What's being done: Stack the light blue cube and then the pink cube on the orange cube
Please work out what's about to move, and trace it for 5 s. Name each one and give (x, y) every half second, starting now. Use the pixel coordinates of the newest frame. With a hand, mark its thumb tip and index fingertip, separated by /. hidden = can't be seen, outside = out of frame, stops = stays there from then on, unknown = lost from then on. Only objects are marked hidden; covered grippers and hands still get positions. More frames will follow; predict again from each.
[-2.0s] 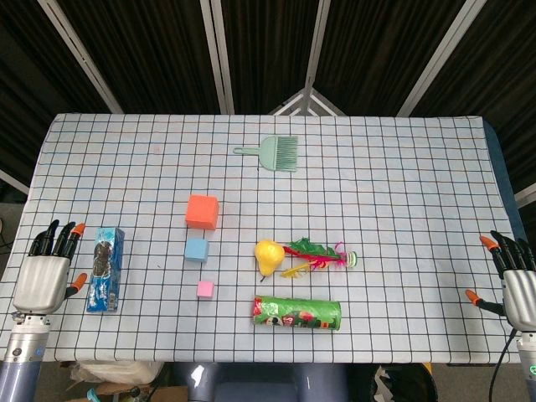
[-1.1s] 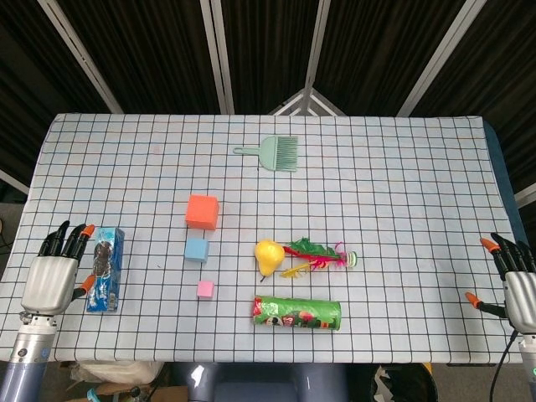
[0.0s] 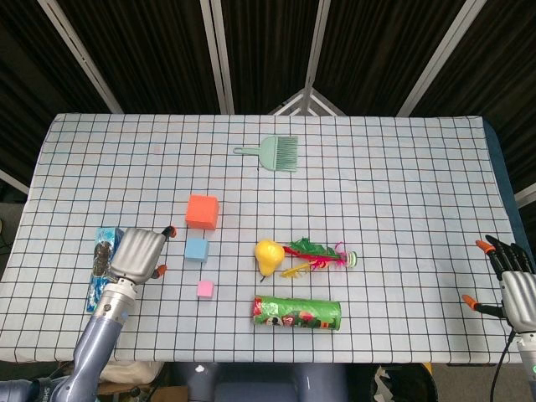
light blue cube: (197, 250) (197, 250) (197, 250) (197, 250) (198, 252) (198, 250) (191, 238) (177, 213) (184, 205) (193, 205) (197, 206)
left robot hand: (164, 268)/(174, 233) (176, 261)/(184, 227) (182, 263)/(190, 229) (187, 264)/(196, 231) (190, 266)/(200, 235) (189, 263)/(200, 234) (180, 252)/(188, 222) (169, 226)/(174, 197) (178, 219)/(182, 189) (186, 219)/(191, 189) (190, 219)/(196, 189)

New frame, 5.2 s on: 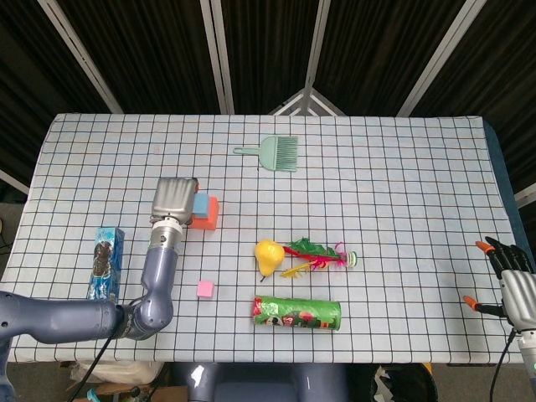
left robot hand: (191, 219)/(197, 189) (191, 219)/(198, 188) (190, 219)/(197, 188) (191, 220)/(197, 186) (190, 222)/(198, 176) (164, 223)/(170, 172) (141, 243)/(148, 198) (152, 277)/(163, 241) (173, 289)/(185, 257) (193, 296)/(206, 266) (200, 298)/(213, 269)

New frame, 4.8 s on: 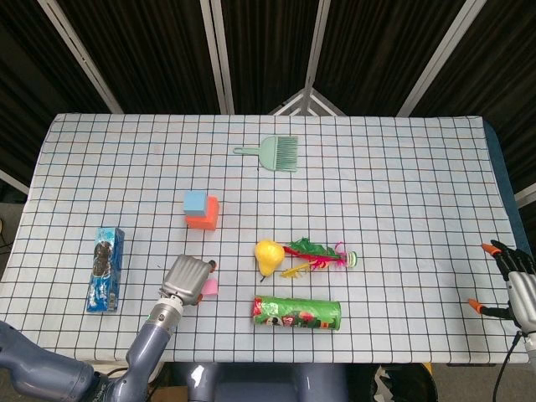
left robot hand: (200, 297)/(214, 268) (199, 300)/(212, 270) (199, 301)/(212, 270) (197, 301)/(211, 266) (201, 301)/(216, 263) (203, 296)/(218, 258) (203, 292)/(218, 254) (200, 291)/(213, 254) (197, 299)/(208, 265) (197, 299)/(205, 265) (205, 295)/(217, 262)
right robot hand: (469, 301)/(483, 245) (469, 301)/(482, 245) (468, 301)/(480, 246) (467, 302)/(479, 247) (464, 302)/(475, 247) (461, 302)/(472, 247) (459, 303)/(469, 248) stops

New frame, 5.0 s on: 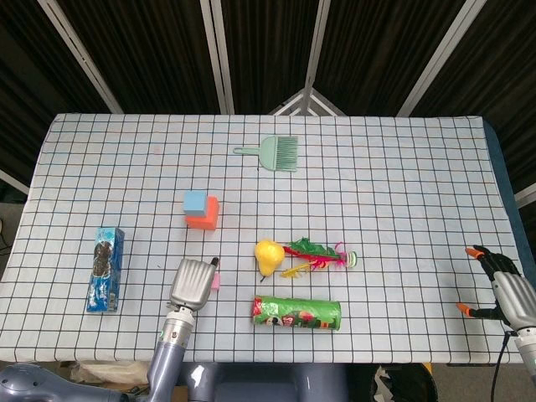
pink cube: (212, 281) (212, 279) (212, 279) (212, 278) (212, 276) (202, 242) (189, 202) (185, 193) (183, 193) (187, 196) (190, 197)
left robot hand: (205, 295)/(217, 262) (203, 293)/(214, 261) (205, 293)/(216, 262) (207, 292)/(218, 265) (208, 288)/(217, 263) (200, 254)/(204, 228) (186, 214)/(192, 187) (182, 206)/(187, 178) (180, 207)/(185, 178) (185, 209)/(190, 180) (188, 210)/(193, 181)

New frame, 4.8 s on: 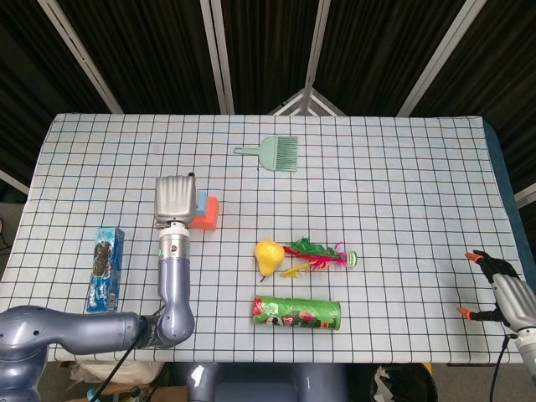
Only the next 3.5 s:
left robot hand: (188, 210)/(193, 181) (188, 210)/(194, 182) (188, 210)/(193, 181) (188, 210)/(193, 182) (188, 212)/(193, 178) (188, 218)/(196, 169) (133, 264)/(134, 214) (92, 278)/(91, 224)
right robot hand: (459, 308)/(466, 255) (459, 308)/(466, 255) (459, 308)/(466, 255) (459, 309)/(466, 255) (459, 310)/(466, 256) (461, 310)/(468, 256) (462, 312)/(470, 257) (467, 311)/(477, 256)

